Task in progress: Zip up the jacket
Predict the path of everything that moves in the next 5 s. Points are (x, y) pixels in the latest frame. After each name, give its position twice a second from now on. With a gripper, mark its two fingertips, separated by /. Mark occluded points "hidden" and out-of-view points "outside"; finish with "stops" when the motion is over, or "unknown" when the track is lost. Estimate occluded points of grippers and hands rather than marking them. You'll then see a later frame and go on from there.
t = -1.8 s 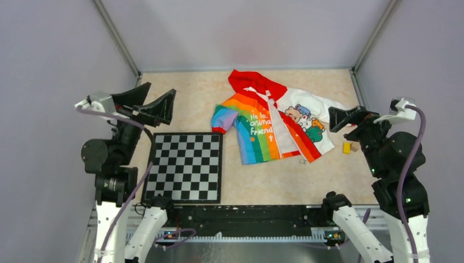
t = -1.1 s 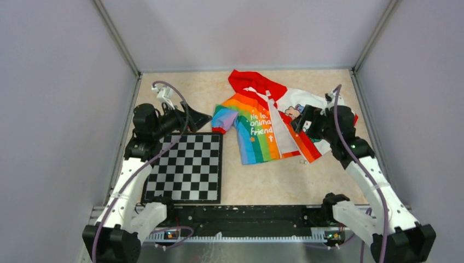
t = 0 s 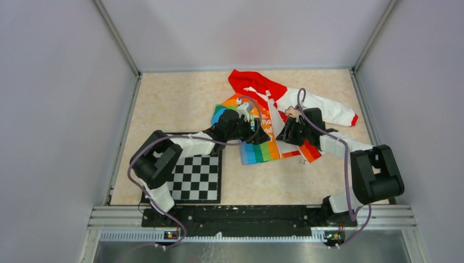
robot's left gripper: (258, 136)/(269, 138) (257, 137)/(268, 141) (255, 137)/(267, 142) (260, 138)/(271, 144) (276, 141)/(285, 141) (281, 149)/(289, 147) (288, 144)/(293, 143) (294, 140)/(294, 141) (292, 143)/(296, 144) (285, 143)/(293, 145) (284, 148)/(292, 148)
robot's right gripper: (277, 139)/(284, 141) (297, 143)/(307, 146) (311, 155)/(319, 160) (302, 156)/(304, 157) (297, 155)/(297, 155) (295, 150)/(295, 150) (294, 150)/(294, 150) (292, 162)/(296, 165) (297, 157)/(302, 160) (294, 157)/(294, 157) (292, 150)/(292, 150)

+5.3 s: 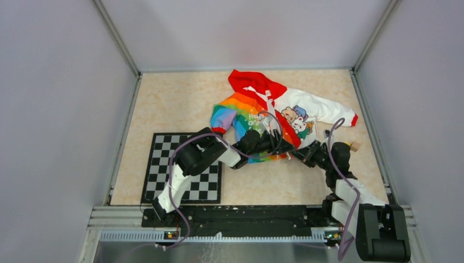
robot's left gripper: (290, 147)/(295, 147) (292, 147)/(292, 147) (293, 146)/(293, 146) (295, 143)/(295, 143) (297, 142)/(297, 142) (293, 144)/(295, 145) (275, 143)/(285, 142) (270, 148)/(278, 145) (268, 151)/(278, 148) (267, 153)/(275, 150) (267, 149)/(269, 149)
robot's right gripper: (290, 152)/(290, 152) (294, 154)/(297, 156) (295, 148)/(301, 150) (289, 149)/(296, 150) stops

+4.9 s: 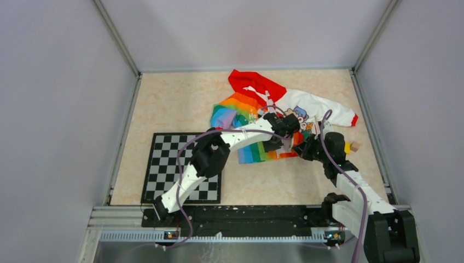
robot's left gripper: (267, 150)/(270, 149) (259, 148)/(262, 149) (248, 150)/(257, 152) (254, 146)/(262, 149) (255, 147)/(259, 149) (256, 150)/(257, 150) (253, 147)/(253, 147) (255, 148)/(255, 148) (253, 143)/(253, 143) stops
robot's right gripper: (293, 148)/(293, 148) (292, 148)/(292, 148) (285, 154)/(285, 154) (284, 156)/(284, 156) (283, 156)/(283, 156) (276, 161)/(276, 161) (268, 163)/(268, 163) (264, 160)/(264, 160) (260, 160)/(260, 160) (256, 156)/(256, 156) (256, 154)/(256, 154)

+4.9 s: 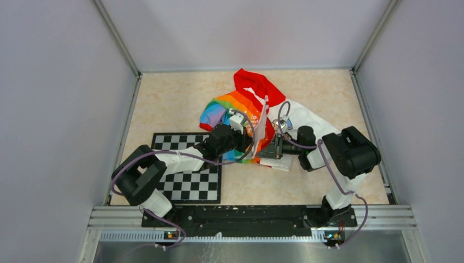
robot's left gripper: (254, 139)/(254, 139) (254, 139)/(254, 139) (255, 139)/(255, 139) (255, 139)/(255, 139) (256, 139)/(256, 139) (258, 142)/(258, 142) (250, 140)/(256, 141) (258, 147)/(263, 149) (264, 146)/(265, 147) (264, 147)/(264, 147) (266, 151)/(266, 151)
robot's right gripper: (256, 155)/(256, 155) (257, 153)/(257, 153) (258, 151)/(258, 151) (258, 150)/(258, 150) (258, 149)/(258, 149) (258, 148)/(258, 148) (260, 152)/(260, 152) (261, 152)/(261, 152) (261, 153)/(261, 153) (263, 151)/(265, 151) (270, 154)/(275, 153)

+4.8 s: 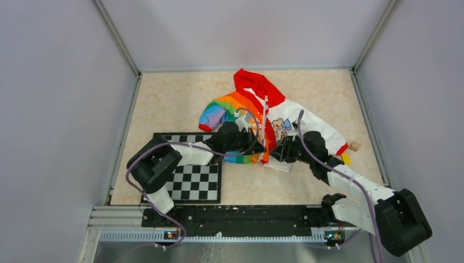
robot's left gripper: (266, 150)/(266, 150) (266, 150)/(266, 150) (267, 149)/(267, 149) (267, 149)/(267, 149) (268, 148)/(268, 148) (268, 148)/(268, 148) (267, 149)/(267, 149) (268, 149)/(268, 149) (262, 144)/(272, 145) (250, 148)/(262, 151) (249, 152)/(260, 156)

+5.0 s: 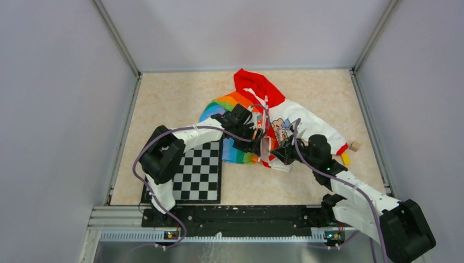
robot's left gripper: (249, 152)/(260, 155) (250, 154)/(256, 157) (253, 154)/(254, 154) (247, 150)/(247, 150) (254, 139)/(254, 139) (258, 144)/(258, 144) (260, 144)/(260, 144) (262, 137)/(262, 137) stops
robot's right gripper: (271, 151)/(271, 151) (271, 151)/(271, 151) (271, 151)/(271, 151) (270, 153)/(270, 153) (267, 151)/(267, 151) (265, 150)/(265, 150) (265, 147)/(265, 147) (267, 146)/(267, 146) stops

